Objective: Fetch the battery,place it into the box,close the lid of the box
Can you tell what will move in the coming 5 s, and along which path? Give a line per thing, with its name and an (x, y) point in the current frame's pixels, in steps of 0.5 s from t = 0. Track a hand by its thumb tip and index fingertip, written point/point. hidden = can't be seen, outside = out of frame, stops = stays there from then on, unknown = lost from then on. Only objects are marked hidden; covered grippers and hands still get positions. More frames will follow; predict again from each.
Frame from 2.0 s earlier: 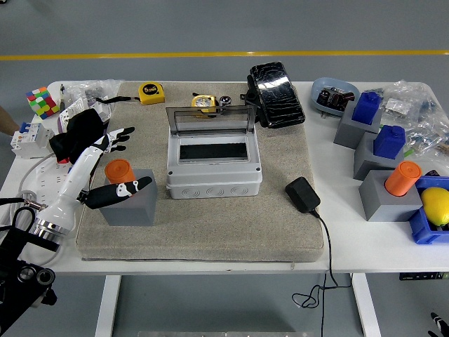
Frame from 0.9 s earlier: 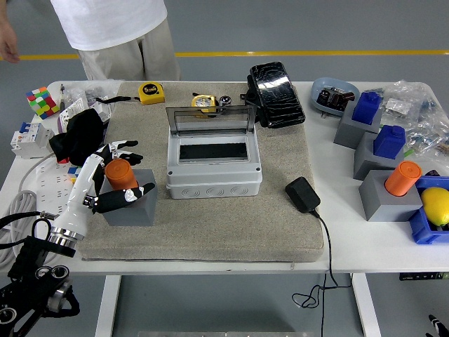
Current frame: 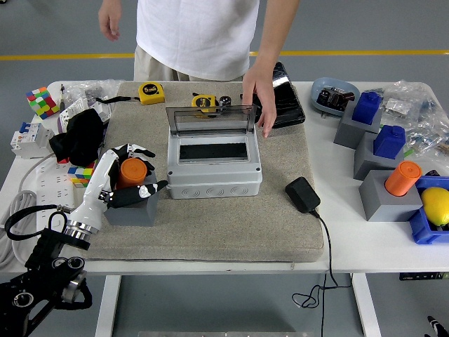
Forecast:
orange cylindrical battery: (131, 176) (126, 176) (140, 163) (178, 152) (199, 143) (198, 149) (207, 152) (217, 152) (212, 152) stops
left robot hand: (167, 183)/(154, 156) (166, 181)/(150, 164) (182, 171)/(162, 150) (213, 168)/(203, 143) (229, 163)/(228, 139) (230, 158)/(236, 131) (229, 161)/(236, 128) (231, 151)/(236, 117) (225, 158)/(227, 125) (219, 160)/(216, 131) (206, 166)/(199, 139)
human hand on the left: (116, 35)/(114, 40) (116, 40)/(116, 46) (125, 44)/(123, 50) (127, 44)/(126, 50) (126, 44)/(125, 50) (126, 46)/(125, 51) stops
human hand on the right: (246, 112)/(265, 137) (243, 123)/(260, 150) stops

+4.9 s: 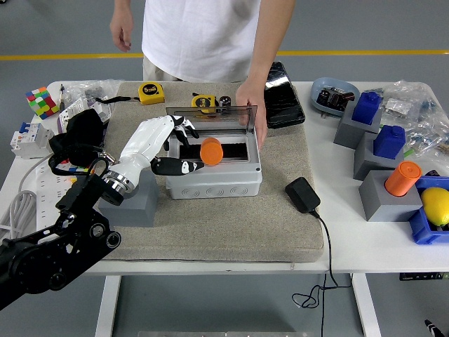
orange cylindrical battery: (211, 152) (211, 152) (217, 153) (225, 151) (218, 149) stops
left robot hand: (203, 164)/(198, 137) (215, 173)/(201, 149) (230, 174)/(217, 149) (249, 176)/(237, 152) (258, 165)/(247, 140) (246, 134)/(234, 107) (240, 137)/(228, 109) (242, 152)/(230, 126) (241, 154)/(229, 127) (240, 132)/(228, 95) (234, 134)/(222, 102)

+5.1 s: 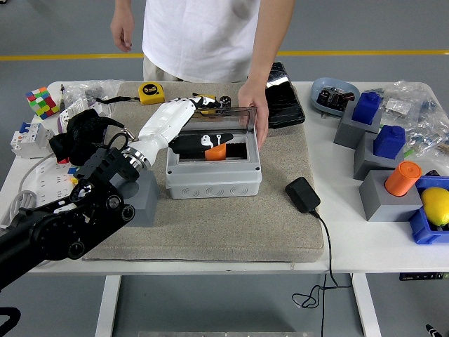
transparent box lid: (211, 121) (212, 131) (214, 138) (213, 146) stops
left robot hand: (232, 136)/(220, 105) (233, 157)/(222, 126) (233, 163)/(224, 133) (228, 156)/(218, 127) (198, 127)/(187, 102) (147, 100)/(134, 81) (108, 90)/(92, 76) (90, 90)/(73, 78) (80, 86)/(64, 75) (77, 85)/(61, 73) (82, 89)/(65, 75)
human hand on the left: (130, 46)/(129, 52) (130, 46)/(130, 53) (132, 46)/(130, 53) (129, 45)/(128, 51) (123, 34)/(122, 41) outside outside outside outside outside outside
human hand on the right: (244, 124)/(259, 149) (244, 124)/(260, 150) (244, 125)/(260, 149) (243, 124)/(261, 146) (220, 104)/(240, 118) (152, 60)/(158, 62) outside outside outside outside outside

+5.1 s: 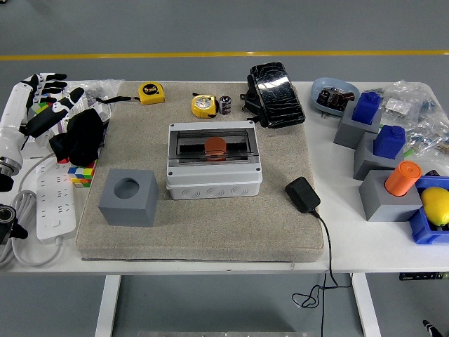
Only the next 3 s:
left robot hand: (83, 90)/(67, 76) (89, 83)/(74, 69) (93, 79)/(79, 63) (96, 79)/(81, 63) (98, 81)/(83, 65) (100, 82)/(86, 66) (103, 84)/(88, 68)
right robot hand: (424, 321)/(421, 336) (427, 306)/(425, 324) (428, 300)/(425, 318) stops

